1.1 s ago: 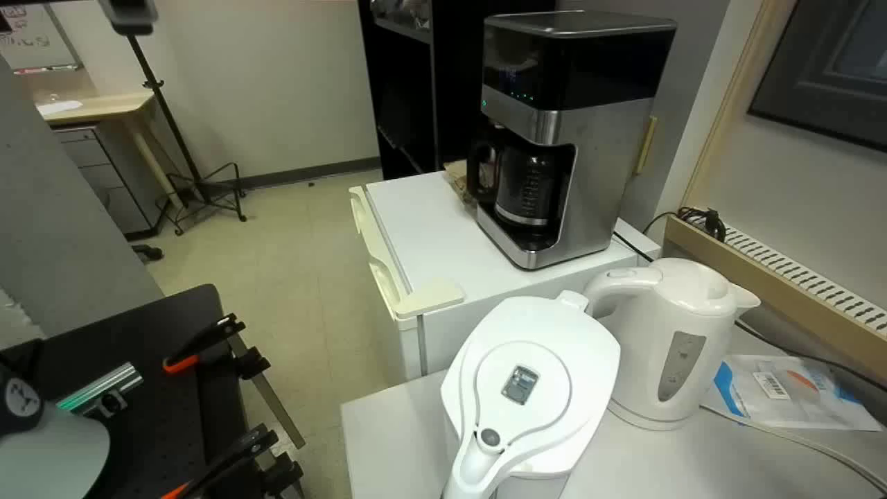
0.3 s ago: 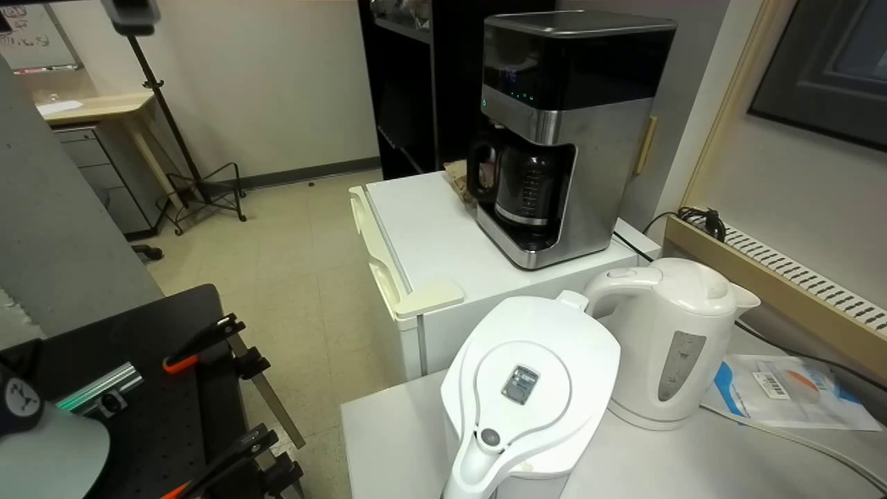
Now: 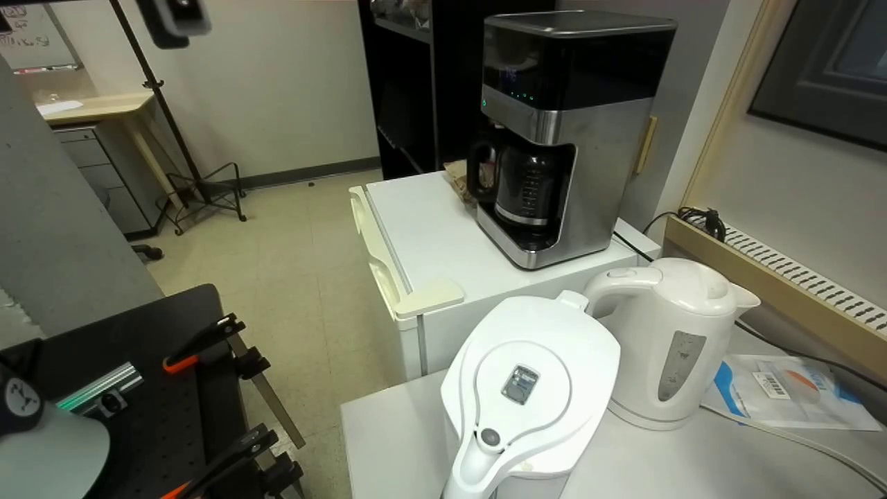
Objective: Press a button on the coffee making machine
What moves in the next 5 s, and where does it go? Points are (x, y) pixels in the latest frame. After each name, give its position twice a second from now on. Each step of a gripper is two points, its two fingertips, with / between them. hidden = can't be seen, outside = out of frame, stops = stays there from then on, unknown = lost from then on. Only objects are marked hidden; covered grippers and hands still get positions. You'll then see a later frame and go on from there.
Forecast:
gripper: (193, 34)/(180, 51) (327, 71)/(292, 87) (407, 109)/(396, 113) (458, 106)/(458, 107) (493, 108)/(492, 108) (507, 113)/(506, 113) (519, 115)/(519, 115) (520, 115)/(519, 115) (506, 125)/(506, 126) (477, 122)/(476, 122) (442, 108)/(441, 108)

